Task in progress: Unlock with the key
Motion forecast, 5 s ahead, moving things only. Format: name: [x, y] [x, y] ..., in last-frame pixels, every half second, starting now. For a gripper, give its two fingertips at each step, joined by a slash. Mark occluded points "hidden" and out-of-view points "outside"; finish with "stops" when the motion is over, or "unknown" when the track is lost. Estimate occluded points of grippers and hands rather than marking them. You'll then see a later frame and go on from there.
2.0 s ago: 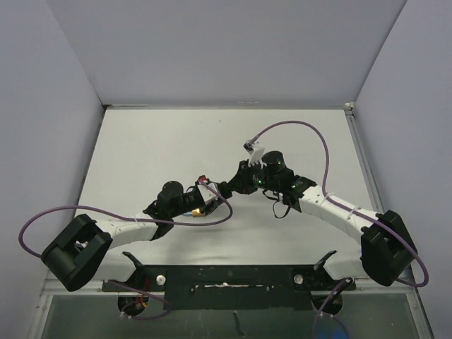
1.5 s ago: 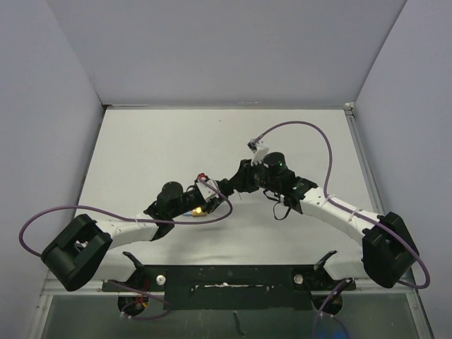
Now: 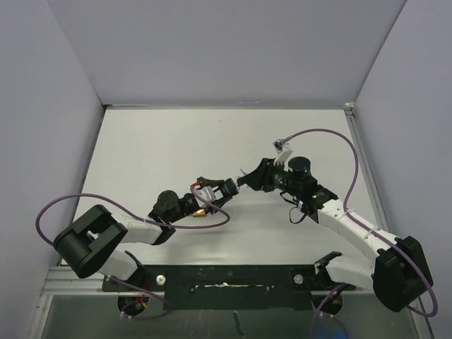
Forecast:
black padlock: [227, 189] [227, 189] [227, 189] [228, 187] [228, 186] [229, 183] [230, 178] stops
black-headed keys: [242, 179] [242, 179] [242, 179] [242, 179] [242, 178] [242, 175] [243, 171] [243, 170] [242, 171] [240, 171] [239, 168]
robot's left gripper: [226, 183]/[232, 195] [226, 182]/[232, 195] [226, 183]/[232, 195] [226, 182]/[232, 194] [226, 180]/[233, 192] [227, 177]/[234, 189] [229, 172]/[236, 184] [230, 171]/[236, 183] [228, 172]/[235, 184] [225, 176]/[233, 186] [227, 171]/[235, 181]
robot's right gripper: [243, 178]/[249, 177] [242, 176]/[246, 176] [241, 177]/[243, 176] [240, 176]/[241, 176] [240, 175]/[242, 175] [242, 172]/[243, 172] [242, 169]/[243, 169] [242, 168]/[243, 168] [240, 168]/[241, 168] [237, 171]/[238, 171] [238, 165]/[240, 166]

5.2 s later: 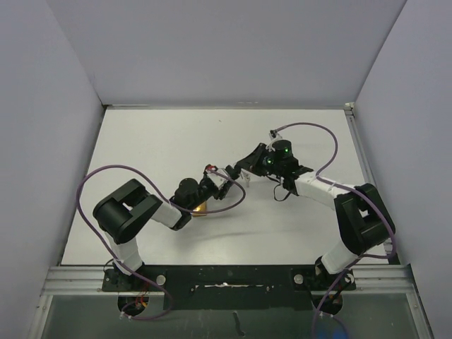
black padlock: [230, 174] [229, 173] [228, 172] [224, 167] [225, 157] [223, 161] [223, 164] [225, 165] stops
black-headed keys: [239, 167] [237, 165] [237, 165] [231, 158] [229, 145] [227, 148] [228, 151] [229, 151] [229, 148] stops
robot's left gripper: [226, 170]/[234, 180] [223, 170]/[232, 179] [223, 168]/[232, 178] [219, 164]/[229, 173] [219, 152]/[231, 157] [215, 161]/[227, 161] [218, 159]/[230, 158] [221, 160]/[232, 158] [222, 162]/[233, 161] [222, 160]/[233, 158] [224, 160]/[234, 157]
robot's right gripper: [237, 165]/[238, 165] [235, 164]/[236, 165] [233, 164]/[236, 166] [249, 149]/[261, 155] [257, 178]/[276, 180] [246, 176]/[262, 178] [227, 177]/[241, 178] [225, 175]/[238, 176] stops

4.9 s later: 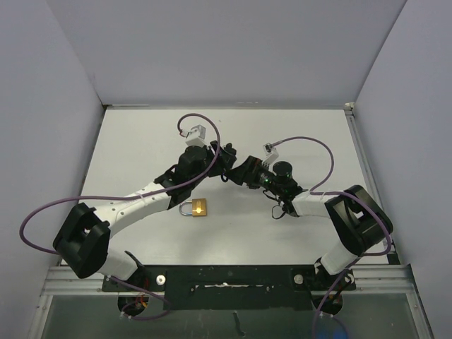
black padlock: [227, 166] [229, 164] [226, 164] [210, 165] hidden hidden hidden hidden [223, 158] stops
black-headed keys: [230, 147] [232, 146] [229, 147] [214, 151] hidden hidden hidden hidden hidden hidden hidden
robot's left gripper: [223, 160]/[234, 157] [227, 159]/[237, 156] [226, 160]/[236, 157] [202, 158]/[213, 155] [182, 159]/[194, 157] [176, 161]/[188, 157] [182, 162]/[193, 158] [197, 160]/[208, 157] [214, 159]/[225, 156] [217, 158]/[233, 154] [209, 160]/[231, 155]
robot's right gripper: [225, 173]/[238, 175] [223, 174]/[236, 177] [230, 166]/[243, 169] [244, 165]/[260, 165] [250, 170]/[269, 170] [251, 171]/[270, 171] [251, 172]/[270, 172] [252, 171]/[271, 172] stops

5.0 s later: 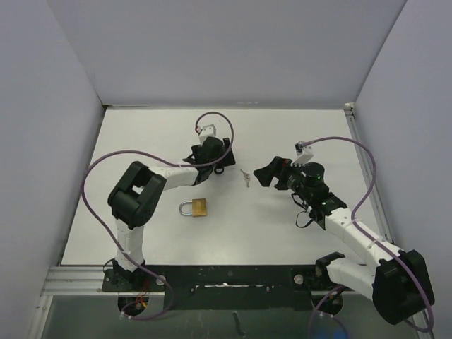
robot's left gripper: [211, 160]/[232, 156] [191, 163]/[214, 160] [187, 175]/[208, 174] [186, 181]/[207, 181] [186, 182]/[207, 181] [189, 182]/[209, 181] [206, 182]/[222, 184] [216, 180]/[229, 181] [223, 183]/[233, 183] [230, 181]/[238, 179] [233, 179]/[239, 177]
robot's right gripper: [255, 171]/[274, 172] [248, 172]/[268, 172] [239, 179]/[258, 177] [240, 176]/[254, 174] [244, 176]/[247, 175] [245, 176]/[246, 176] [247, 167]/[248, 167] [250, 174]/[251, 174] [248, 174]/[249, 174] [243, 174]/[244, 173] [242, 173]/[244, 173]

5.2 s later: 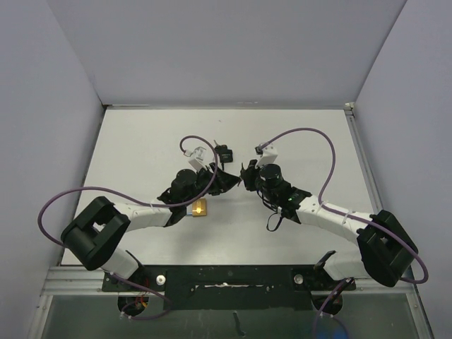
small silver keys: [240, 179] [239, 179] [239, 178] [239, 178] [241, 178] [244, 178] [247, 177] [248, 176] stops
robot's left gripper: [233, 180]/[239, 178] [234, 180]/[239, 179] [236, 179]/[239, 178] [237, 179]/[238, 179] [235, 181]/[236, 181] [231, 174]/[232, 174] [242, 175]/[242, 175] [243, 173]/[243, 173] [246, 172]/[246, 172] [246, 171]/[246, 171] [245, 168]/[245, 169]
robot's right gripper: [242, 173]/[243, 173] [242, 173]/[243, 173] [240, 172]/[241, 172] [240, 171]/[241, 171] [238, 169]/[255, 167] [253, 167]/[266, 164] [249, 168]/[257, 165] [248, 168]/[252, 166] [247, 167]/[249, 166] stops

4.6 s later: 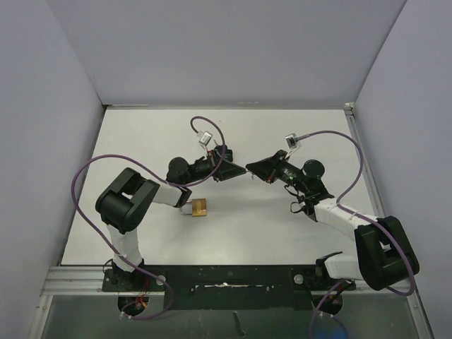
small silver keys: [251, 173] [250, 174] [255, 176] [259, 182] stops
robot's left gripper: [246, 170]/[246, 170] [242, 170]/[243, 170] [221, 171]/[229, 169] [202, 185]/[223, 187] [201, 209]/[224, 217] [202, 216]/[225, 225] [203, 219]/[225, 227] [205, 217]/[227, 224] [206, 214]/[229, 222] [209, 212]/[231, 219] [206, 196]/[228, 206]
robot's right gripper: [247, 165]/[247, 165] [247, 166]/[248, 166] [254, 168]/[255, 168] [257, 174]/[258, 174] stops

